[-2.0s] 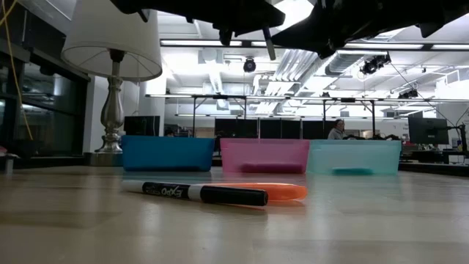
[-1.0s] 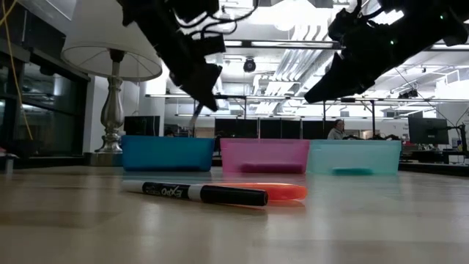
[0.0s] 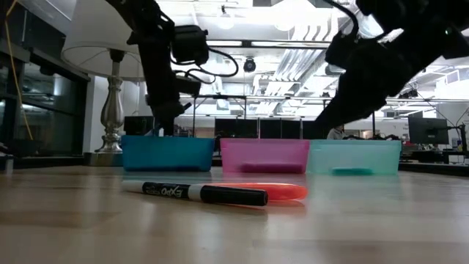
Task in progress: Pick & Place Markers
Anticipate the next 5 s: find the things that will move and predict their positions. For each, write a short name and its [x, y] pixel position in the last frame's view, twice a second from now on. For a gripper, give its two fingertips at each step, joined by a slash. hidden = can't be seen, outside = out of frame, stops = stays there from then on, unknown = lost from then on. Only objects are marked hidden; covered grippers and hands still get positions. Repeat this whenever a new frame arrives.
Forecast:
dark grey marker: [163, 124] [164, 125] [165, 135] hidden hidden hidden hidden hidden hidden hidden hidden
robot's left gripper: [171, 132]/[171, 133] [168, 142]/[168, 143] [163, 155]/[162, 156] [163, 153]/[162, 157] [165, 125]/[163, 129] [165, 95]/[164, 99] [138, 100]/[137, 102] [123, 84]/[121, 86] [115, 72]/[113, 73] stops
robot's right gripper: [312, 127]/[312, 130] [310, 139]/[310, 141] [310, 139]/[310, 141] [311, 139]/[311, 141] [313, 140]/[312, 143] [322, 135]/[315, 140] [323, 81]/[312, 91] [301, 67]/[291, 80] [278, 120]/[269, 129] [273, 163]/[264, 164] [272, 200]/[264, 193]

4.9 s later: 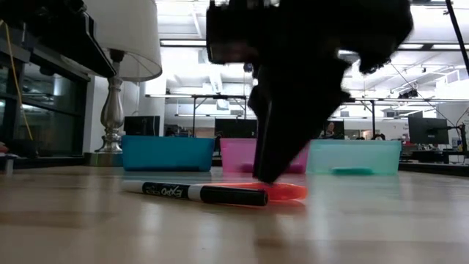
orange highlighter: [254, 191] [251, 191] [250, 190] [249, 189] [254, 188] [272, 189] [280, 186] [316, 169] [343, 152] [368, 124] [371, 106]
robot's right gripper: [268, 181]/[261, 178] [264, 209]/[259, 201] [233, 201]/[232, 195] [254, 225]/[251, 218] [282, 230]/[279, 227] [302, 230]/[299, 228] [301, 228]/[298, 226] [324, 174]/[322, 173] [345, 157]/[343, 155] [372, 128]/[370, 127] [373, 106]/[372, 105]

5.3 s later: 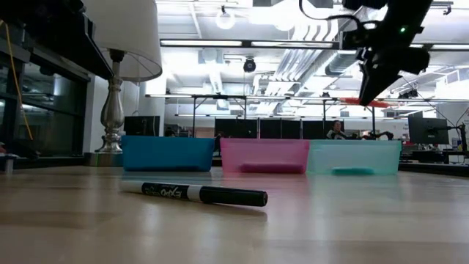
orange highlighter: [364, 103] [350, 111] [345, 136] hidden hidden hidden hidden hidden hidden hidden hidden
robot's left gripper: [113, 75]/[111, 75] [113, 88]/[111, 90] [114, 88]/[112, 89] [117, 85]/[116, 86] [119, 84]/[117, 84] [149, 80]/[144, 77] [174, 117]/[166, 117] [197, 141]/[176, 140] [184, 180]/[154, 184] [181, 213]/[152, 227] [181, 203]/[149, 213]
robot's right gripper: [364, 105]/[363, 105] [351, 114]/[350, 114] [341, 142]/[340, 142] [339, 159]/[338, 159] [341, 159]/[338, 157] [345, 129]/[343, 129] [360, 116]/[355, 117] [366, 116]/[360, 117] [377, 117]/[370, 119] [379, 115]/[371, 117] [382, 115]/[373, 116]

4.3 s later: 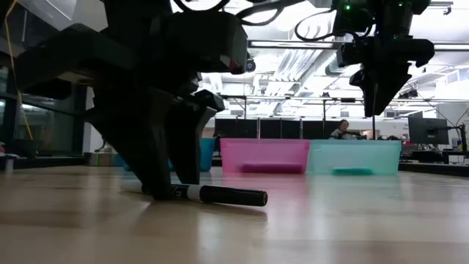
black Expo marker: [194, 193] [194, 193] [194, 193] [195, 194] [194, 193] [180, 189] [179, 140] [182, 106] [171, 123] [165, 136] hidden
robot's left gripper: [189, 201]/[162, 213] [173, 212]/[141, 224] [181, 203]/[150, 212] [171, 219]/[156, 225] [149, 248]/[144, 250] [167, 200]/[164, 200] [174, 147]/[173, 147] [181, 106]/[180, 107] [168, 115]/[168, 116] [166, 140]/[166, 141] [171, 143]/[171, 145]
robot's right gripper: [378, 116]/[371, 118] [381, 115]/[372, 116] [385, 115]/[377, 117] [385, 115]/[377, 117] [385, 115]/[377, 117] [390, 118]/[382, 120] [396, 134]/[385, 133] [393, 132]/[383, 131] stops

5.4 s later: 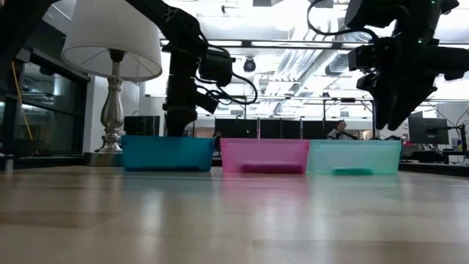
robot's left gripper: [174, 145]/[174, 146] [187, 132]/[187, 132] [184, 113]/[184, 112] [164, 88]/[164, 86] [145, 77]/[143, 75] [139, 75]/[137, 73] [134, 47]/[131, 45] [116, 17]/[111, 14] [124, 26]/[120, 23] stops
robot's right gripper: [393, 131]/[383, 130] [370, 88]/[362, 90] [364, 89]/[358, 95] [361, 69]/[354, 77] [355, 46]/[350, 56] [362, 58]/[354, 67] [366, 47]/[356, 57] [377, 38]/[366, 48] [375, 45]/[365, 56] stops

